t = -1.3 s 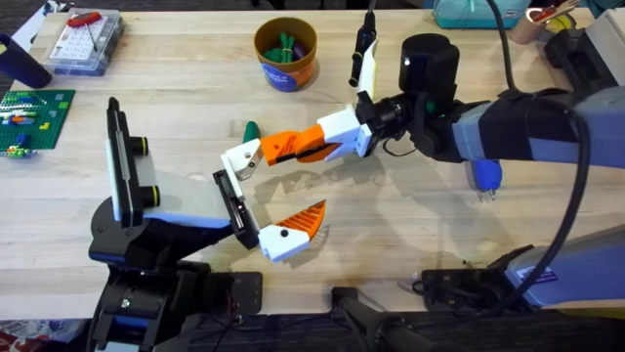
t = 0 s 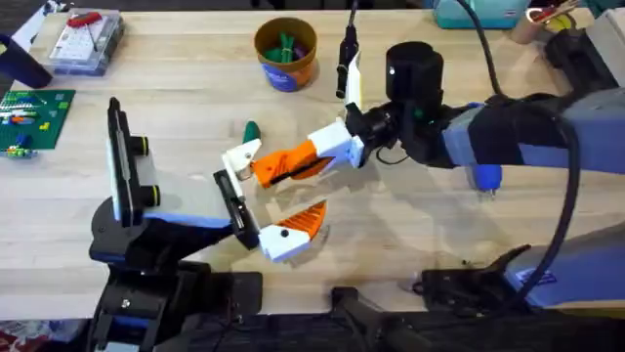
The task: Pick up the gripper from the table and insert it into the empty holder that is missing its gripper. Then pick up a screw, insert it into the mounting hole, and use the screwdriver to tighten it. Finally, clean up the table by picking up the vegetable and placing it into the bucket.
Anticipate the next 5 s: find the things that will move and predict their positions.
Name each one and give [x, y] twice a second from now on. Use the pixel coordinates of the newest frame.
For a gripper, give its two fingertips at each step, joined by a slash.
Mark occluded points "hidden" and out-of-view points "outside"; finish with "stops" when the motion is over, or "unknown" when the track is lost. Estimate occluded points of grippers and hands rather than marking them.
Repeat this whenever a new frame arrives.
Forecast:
orange gripper finger: [279, 167] [278, 165] [277, 163] [275, 161] [272, 158] stops
robot's right gripper: [293, 170]/[293, 170] [292, 167]/[292, 167] [289, 163]/[289, 163] [282, 162]/[282, 162] [278, 157]/[278, 157] [274, 158]/[274, 158] [269, 159]/[269, 159] stops

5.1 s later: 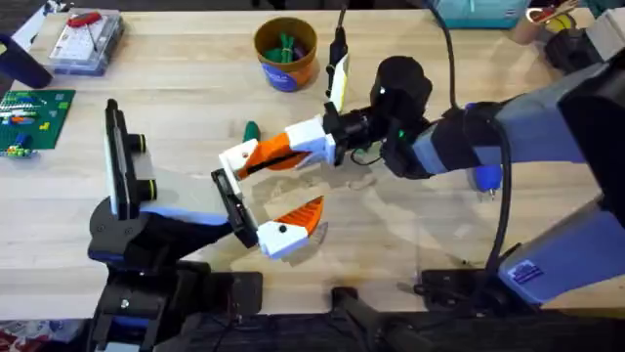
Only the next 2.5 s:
robot's right gripper: [268, 160]/[268, 160] [264, 158]/[264, 158] [264, 158]/[264, 158] [244, 172]/[260, 193] [265, 151]/[281, 178] [325, 78]/[323, 100]

